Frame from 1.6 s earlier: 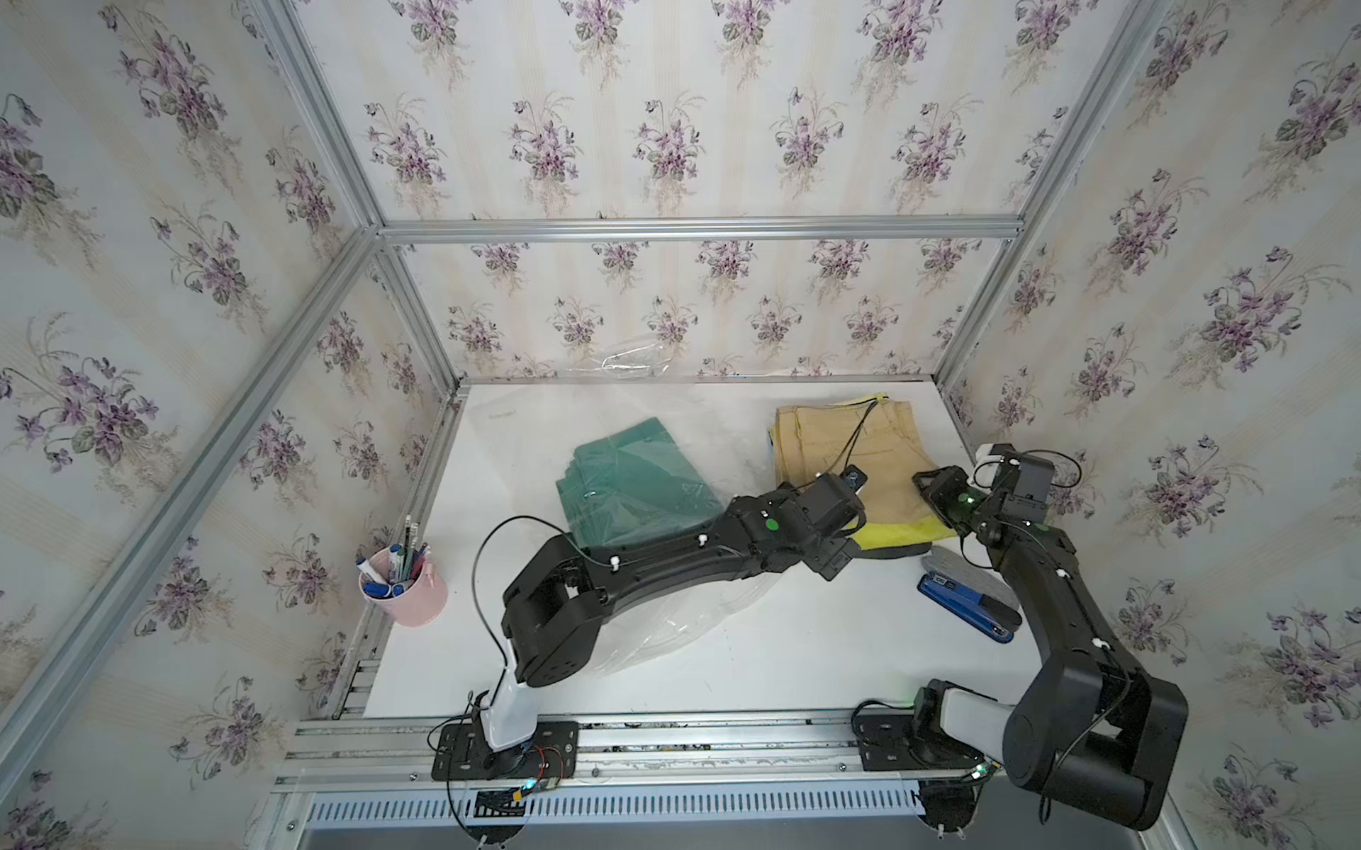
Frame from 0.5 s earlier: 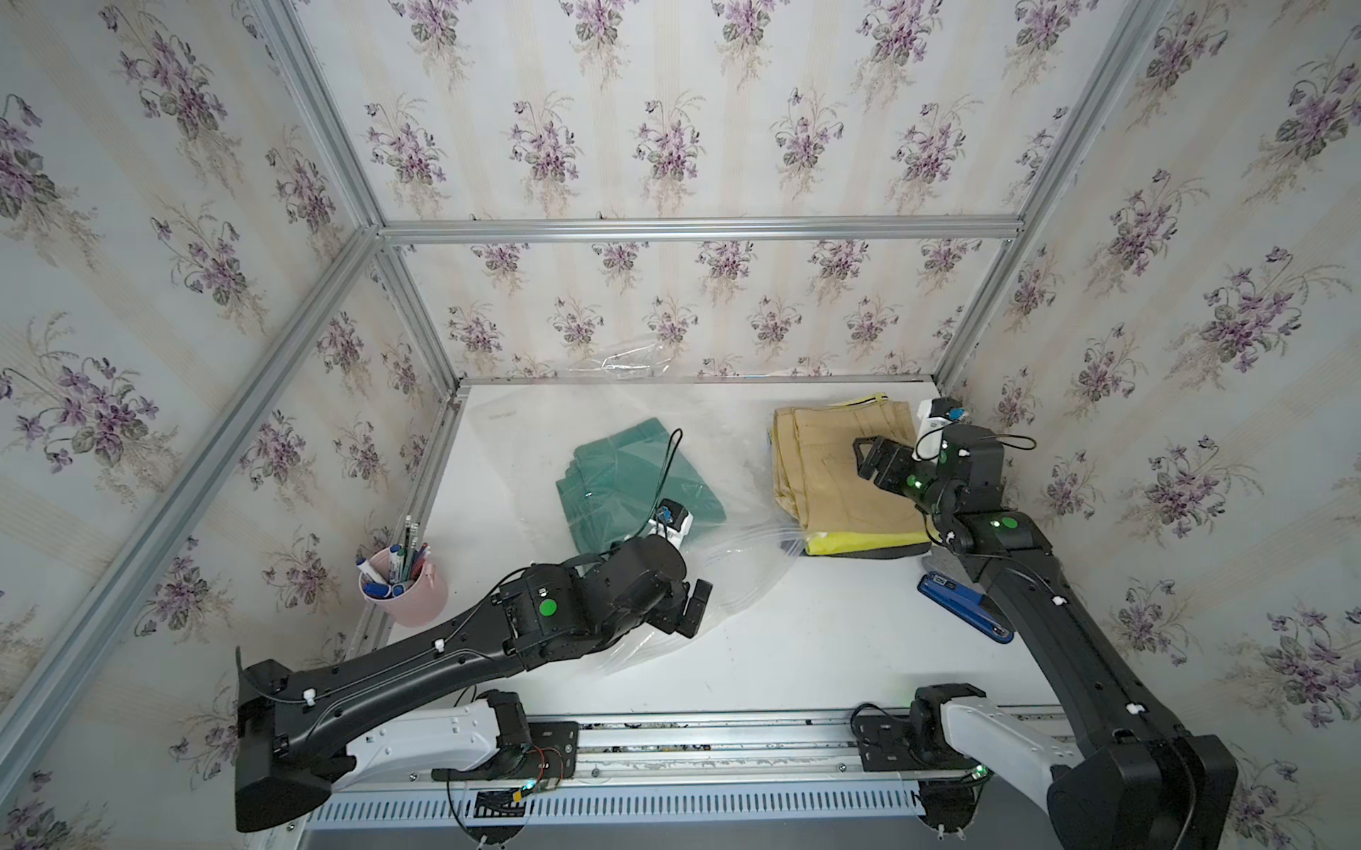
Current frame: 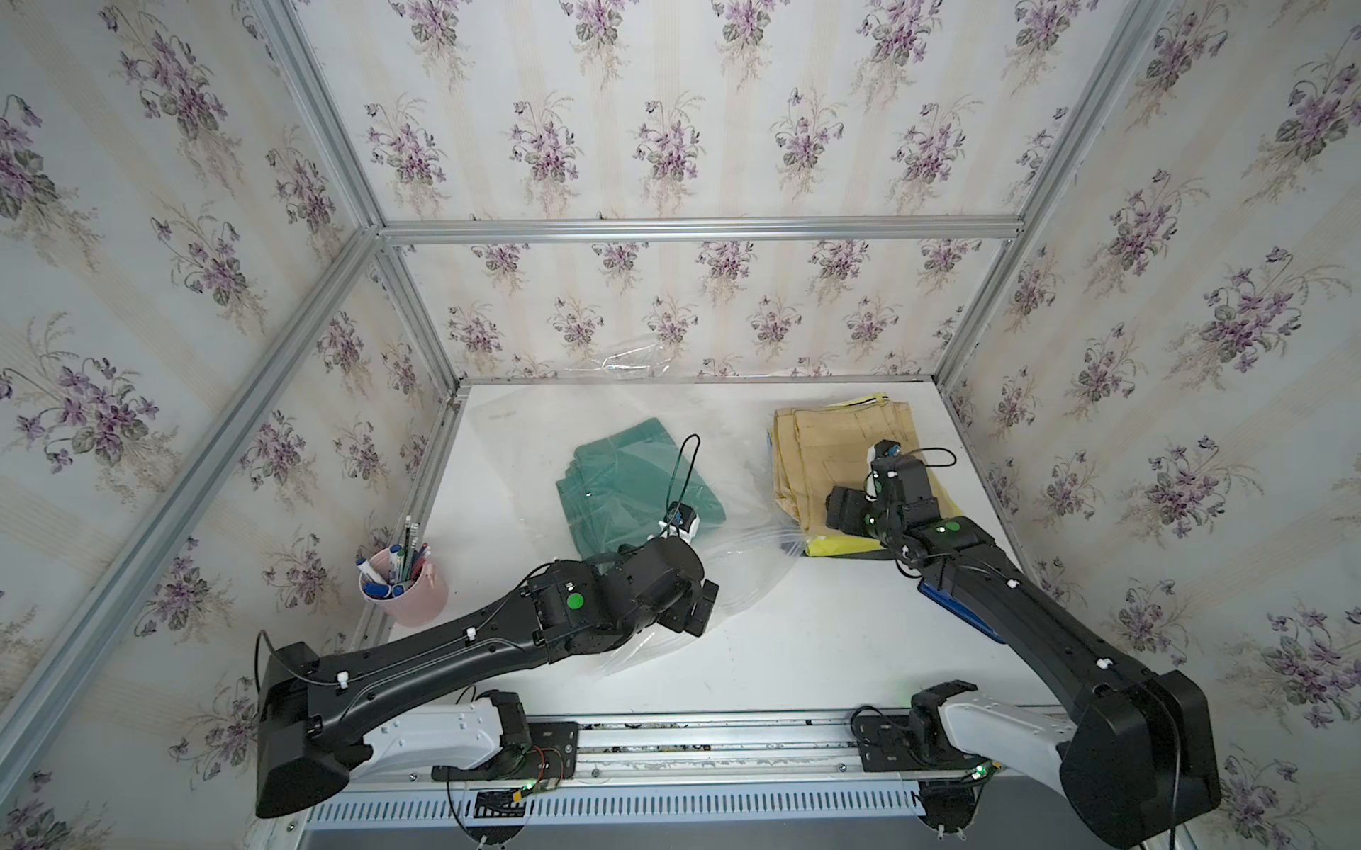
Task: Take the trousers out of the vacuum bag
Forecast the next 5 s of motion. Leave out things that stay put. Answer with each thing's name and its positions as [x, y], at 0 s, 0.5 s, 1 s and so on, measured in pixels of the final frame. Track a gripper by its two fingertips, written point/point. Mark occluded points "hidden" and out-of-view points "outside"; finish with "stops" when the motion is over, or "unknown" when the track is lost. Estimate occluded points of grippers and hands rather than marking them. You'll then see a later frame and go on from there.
robot's left gripper: [656, 563]/[713, 591] [647, 567]/[704, 595] [656, 568]/[713, 593] [660, 571]/[690, 580] [683, 561]/[689, 562] [680, 548]/[686, 550] [671, 547]/[674, 548] stops
robot's right gripper: [830, 500]/[877, 508] [831, 495]/[873, 505] [803, 532]/[827, 537] [768, 584]/[781, 587] [733, 600]/[750, 605] [712, 580]/[731, 589] [698, 564]/[717, 575] [697, 550]/[715, 561] [715, 526]/[729, 539] [702, 495]/[714, 510] [689, 483]/[701, 496]

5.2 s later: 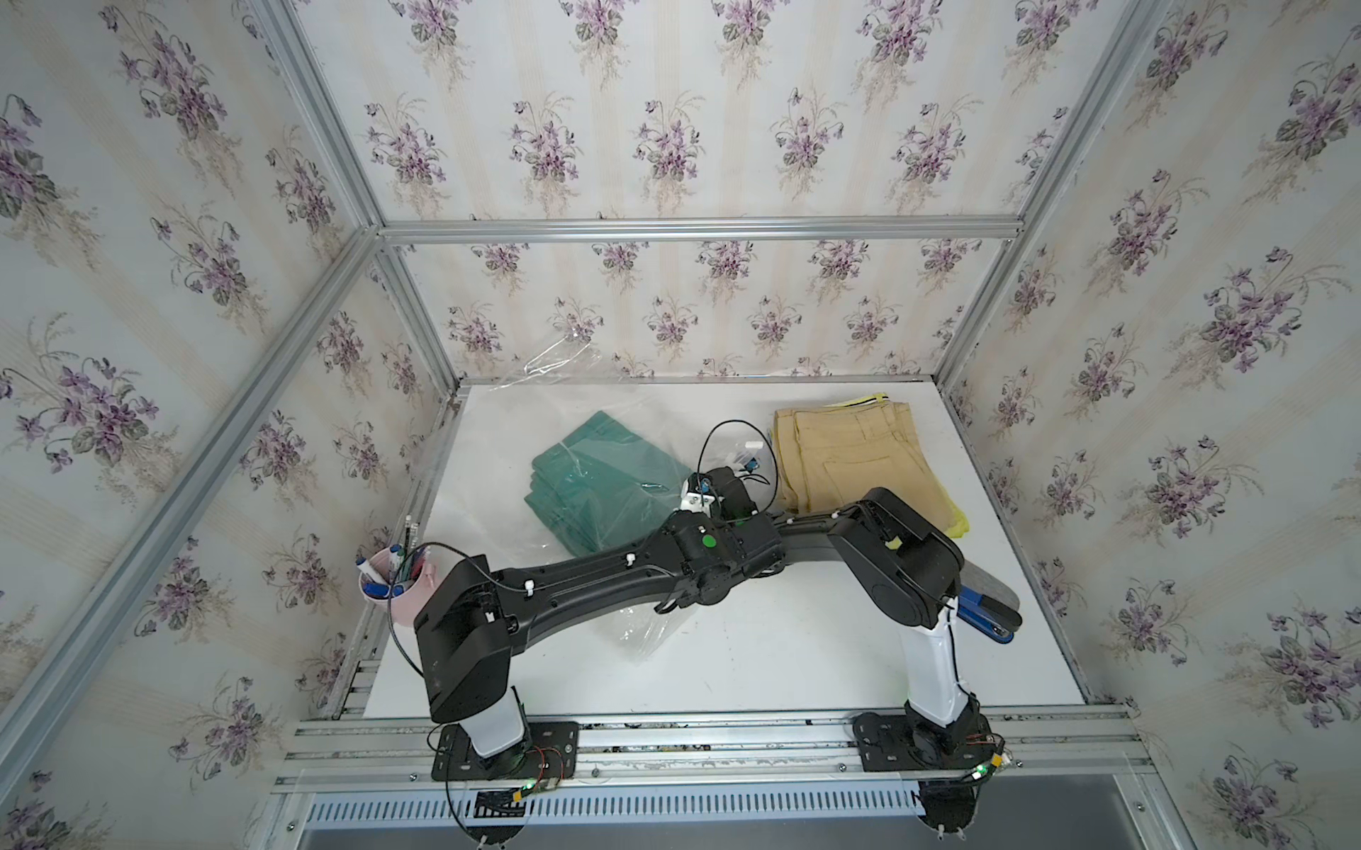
folded green trousers: [608, 487] [606, 487] [606, 487] [606, 487] [611, 490] [634, 509] [658, 527] [676, 542] stops
clear plastic vacuum bag: [604, 491] [602, 491] [602, 491] [602, 491] [604, 492] [615, 497] [627, 502] stops
robot's left gripper: [674, 543]/[676, 543] [677, 545]/[679, 546] [674, 543]/[676, 544] [678, 546]/[680, 546] [680, 548]/[683, 549] [672, 545]/[674, 546] [669, 543]/[671, 543] [676, 548]/[679, 549] [682, 552]/[684, 552] [679, 552]/[682, 552] [647, 541]/[702, 556]
robot's right gripper: [681, 478]/[692, 490] [685, 486]/[686, 487] [691, 481]/[698, 487] [679, 476]/[693, 489] [681, 483]/[683, 485] [696, 494]/[697, 496] [728, 529]/[729, 530] [740, 550]/[758, 565] [739, 541]/[759, 558] [740, 541]/[757, 553] [749, 541]/[752, 542]

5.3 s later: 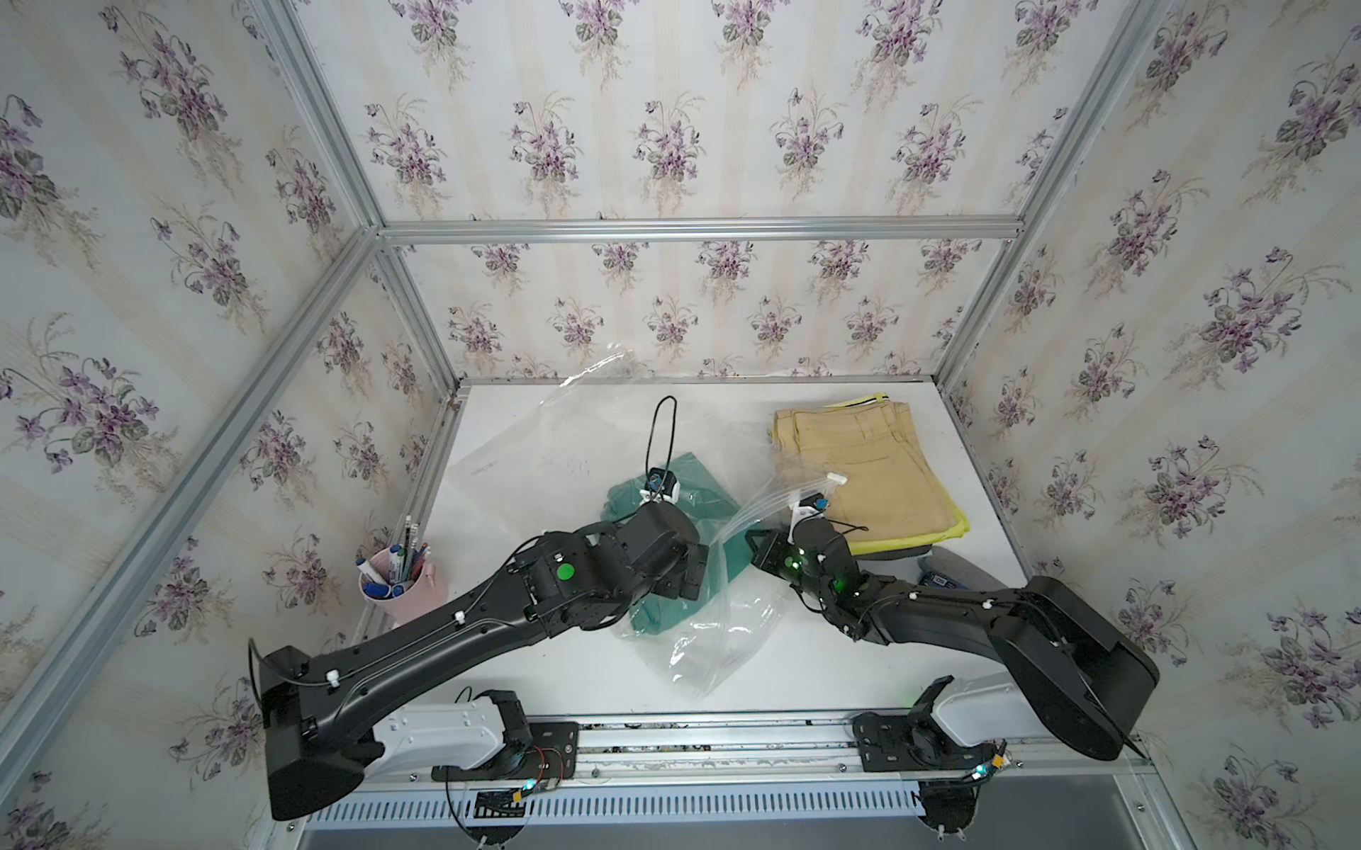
folded green trousers: [680, 542] [683, 544] [683, 544] [683, 544] [683, 544] [693, 558] [702, 574] [706, 589] [706, 603] [711, 620] [715, 625]
clear plastic vacuum bag: [640, 510] [642, 514] [642, 514] [642, 514] [644, 514] [649, 512] [650, 498] [646, 478] [635, 463] [623, 469] [621, 474]
robot's left gripper: [639, 538]/[700, 554] [556, 597]/[614, 577] [582, 605]/[607, 592] [592, 607]/[601, 602] [593, 602]/[594, 601] [571, 581]/[572, 580] [558, 537]/[559, 536] [549, 478]/[550, 477] [530, 442]/[531, 441] [499, 435]/[512, 425] [536, 427]/[582, 404]
robot's right gripper: [749, 534]/[752, 535] [753, 531]/[755, 532] [754, 533]/[756, 534] [754, 532]/[756, 533] [751, 526]/[753, 527] [760, 546]/[762, 547] [773, 567]/[775, 568] [779, 580]/[781, 581] [785, 586]/[787, 586] stops

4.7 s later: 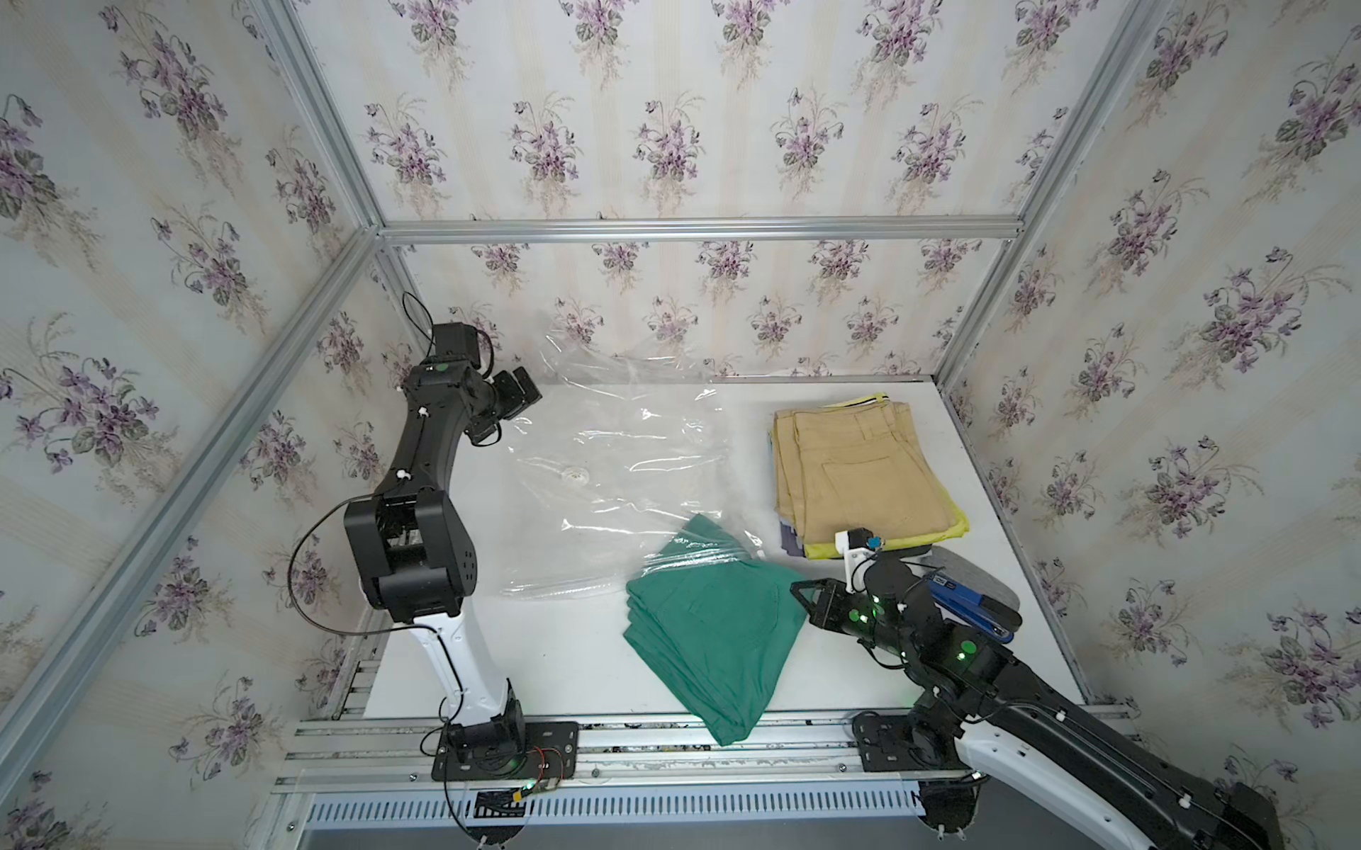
folded green trousers: [715, 625] [715, 625] [715, 625] [719, 609] [724, 597] [725, 595] [729, 601] [742, 593] [760, 589] [796, 522] [832, 442]
clear plastic vacuum bag: [621, 474] [621, 474] [621, 474] [622, 473] [623, 472] [623, 472] [625, 480] [629, 499] stops
robot's left gripper: [498, 424]/[539, 395] [578, 459]/[631, 450] [657, 577]/[715, 606] [737, 628]/[796, 667] [741, 652]/[800, 680] [750, 671]/[776, 683] [760, 674]/[767, 678] [726, 651]/[733, 655] [704, 632]/[711, 640] [752, 562]/[760, 571] [771, 449]/[778, 456]
robot's right gripper: [794, 587]/[797, 588] [794, 587]/[796, 588] [789, 584]/[792, 584] [785, 563]/[787, 564] [790, 558]/[792, 559] [791, 555]/[793, 556] [792, 550]/[794, 551] [786, 547]/[788, 547] [785, 563]/[786, 561] [810, 494]/[811, 492] [845, 415]/[848, 414]

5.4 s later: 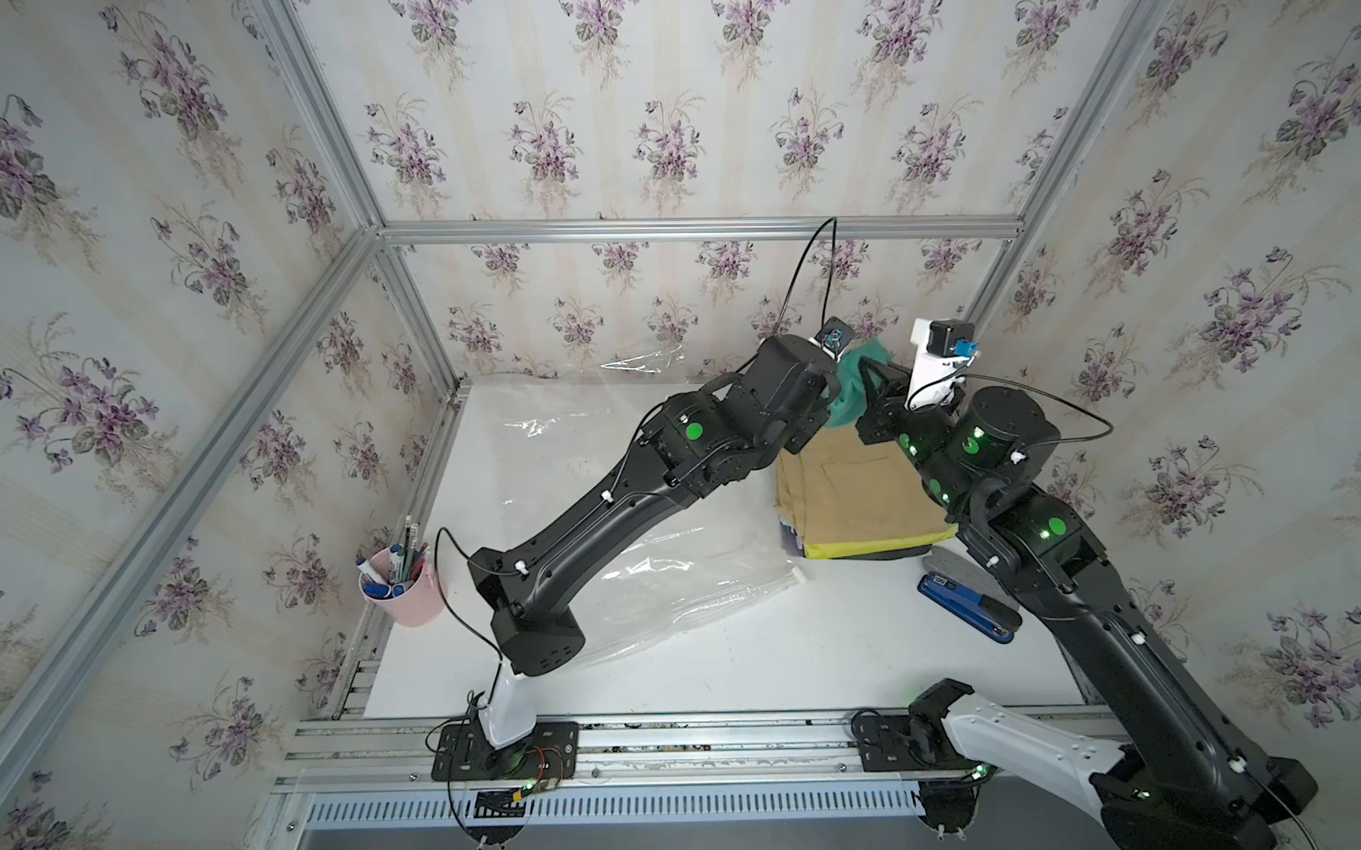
folded green trousers: [844, 387] [857, 359] [863, 386] [863, 411] [861, 434] [859, 450] stops
robot's left gripper: [793, 381]/[801, 386] [799, 352]/[806, 356] [808, 380]/[815, 383] [823, 429]/[829, 433] [815, 477]/[834, 492] [783, 507]/[831, 541] [763, 519]/[815, 551] [711, 542]/[765, 569] [647, 573]/[702, 595] [628, 591]/[682, 609] [629, 593]/[684, 611]
robot's right gripper: [864, 360]/[868, 360] [888, 324]/[892, 324] [919, 355]/[922, 356] [935, 393]/[938, 394] [946, 454]/[949, 456] [929, 511]/[939, 523] [945, 482]/[982, 525] [923, 445]/[967, 477] [844, 400]/[896, 411] [831, 421]/[881, 427] [836, 419]/[888, 428]

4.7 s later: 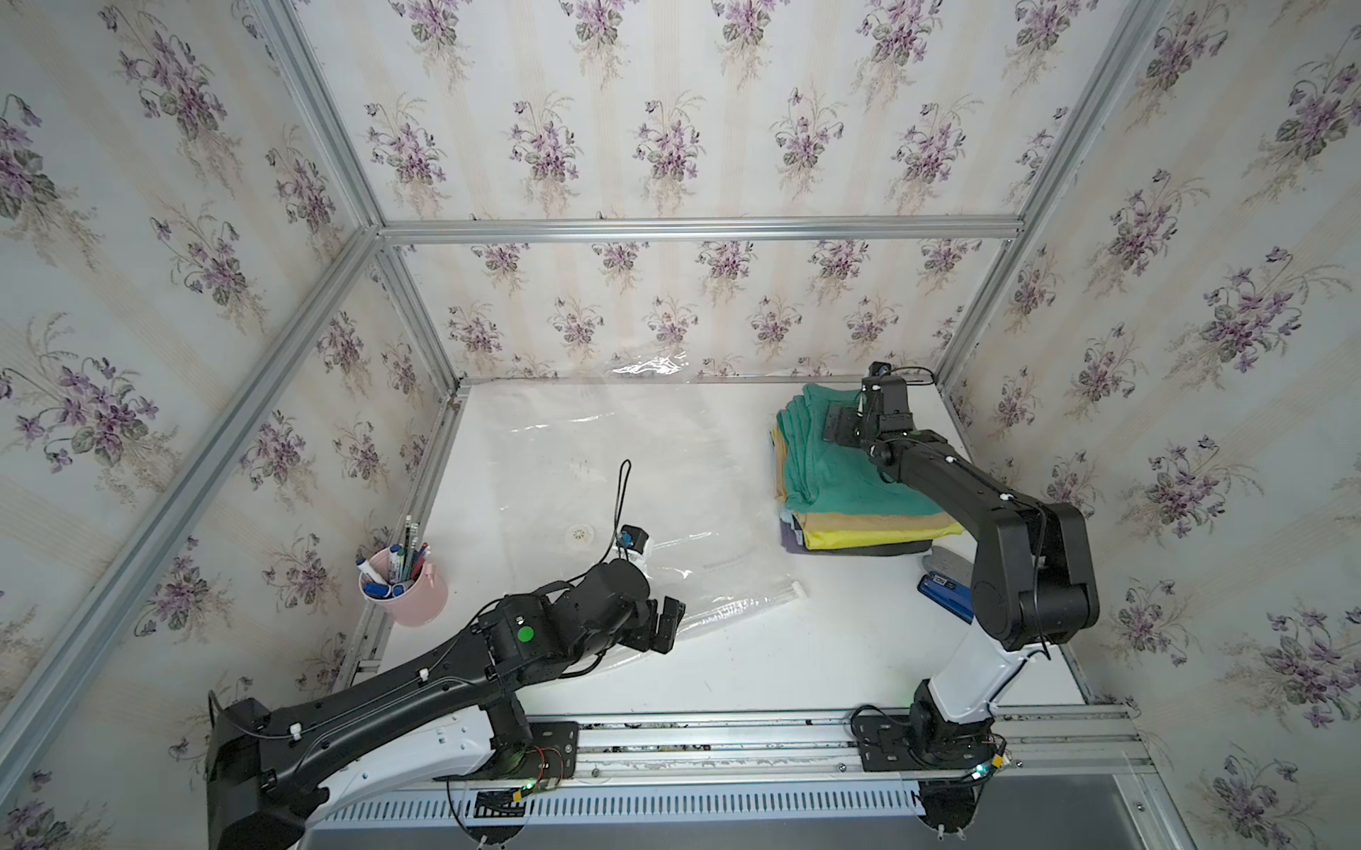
folded green trousers: [859, 450] [859, 453] [855, 453] [839, 443] [824, 435] [810, 427] stops
stack of folded tan, yellow and dark clothes: [863, 476] [863, 476] [861, 475] [850, 468] [834, 460] [819, 453] stops
robot's left gripper: [629, 592]/[684, 610] [629, 594]/[684, 611] [639, 594]/[693, 612] [639, 596]/[693, 614] [630, 595]/[685, 610] [577, 614]/[637, 607] [586, 618]/[644, 607] [604, 585]/[662, 583] [596, 580]/[654, 580] [594, 571]/[653, 574] [580, 542]/[641, 549]
robot's right gripper: [832, 426]/[882, 433] [844, 413]/[898, 423] [880, 455]/[935, 470] [847, 444]/[895, 457] [819, 425]/[867, 438] [839, 430]/[890, 440] [795, 524]/[836, 528] [756, 599]/[795, 602] [715, 599]/[752, 597] [768, 553]/[820, 548] [838, 516]/[896, 525]

